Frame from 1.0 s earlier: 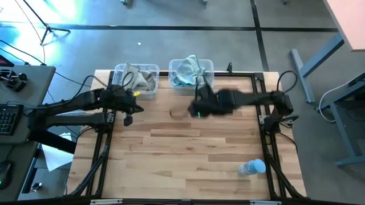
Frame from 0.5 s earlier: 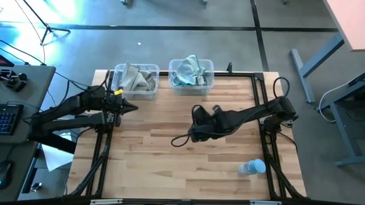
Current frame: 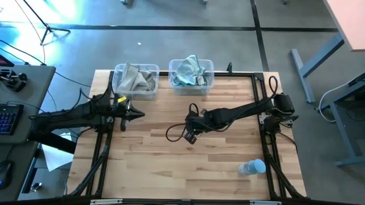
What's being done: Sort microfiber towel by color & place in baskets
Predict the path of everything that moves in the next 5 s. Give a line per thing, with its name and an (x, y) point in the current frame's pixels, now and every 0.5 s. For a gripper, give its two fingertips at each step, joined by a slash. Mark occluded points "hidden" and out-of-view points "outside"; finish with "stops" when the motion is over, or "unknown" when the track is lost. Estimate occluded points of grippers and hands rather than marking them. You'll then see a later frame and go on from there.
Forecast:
robot's right gripper: (190, 127)/(190, 127) (188, 120)/(188, 120) (190, 116)/(190, 116) (194, 121)/(194, 121) (200, 123)/(200, 123) (216, 115)/(216, 115) (220, 113)/(220, 113) (226, 109)/(226, 109) (230, 109)/(230, 109) (230, 115)/(230, 115) (230, 115)/(230, 115)

